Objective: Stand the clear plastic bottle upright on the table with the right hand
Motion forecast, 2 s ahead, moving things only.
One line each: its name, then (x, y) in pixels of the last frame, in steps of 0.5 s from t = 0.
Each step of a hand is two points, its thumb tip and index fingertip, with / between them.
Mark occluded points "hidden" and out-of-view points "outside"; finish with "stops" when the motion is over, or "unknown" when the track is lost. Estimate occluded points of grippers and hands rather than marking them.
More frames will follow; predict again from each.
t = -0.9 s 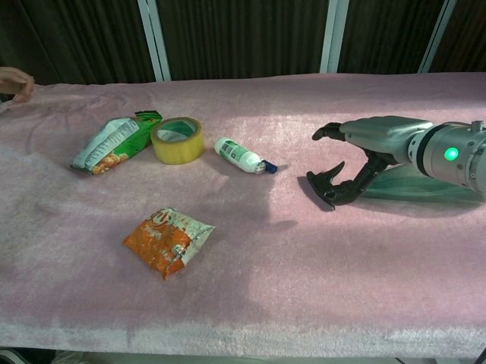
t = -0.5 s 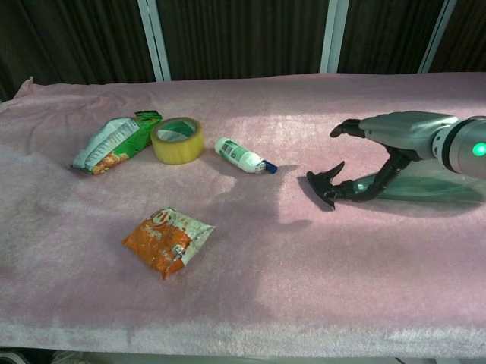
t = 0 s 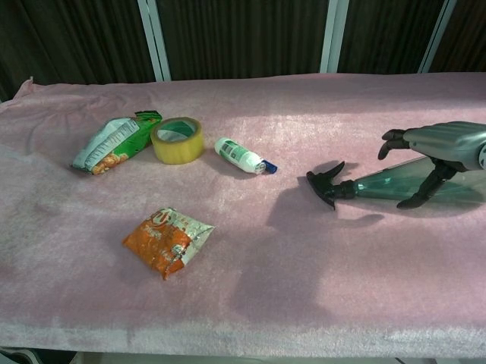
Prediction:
clear green plastic spray bottle: (407, 184) (409, 178) (392, 129) (399, 118) (409, 120)
right robot hand: (398, 206)/(380, 158) (377, 193)/(384, 171) (352, 120)/(364, 85) (388, 96)/(413, 81) (404, 99)/(430, 83)

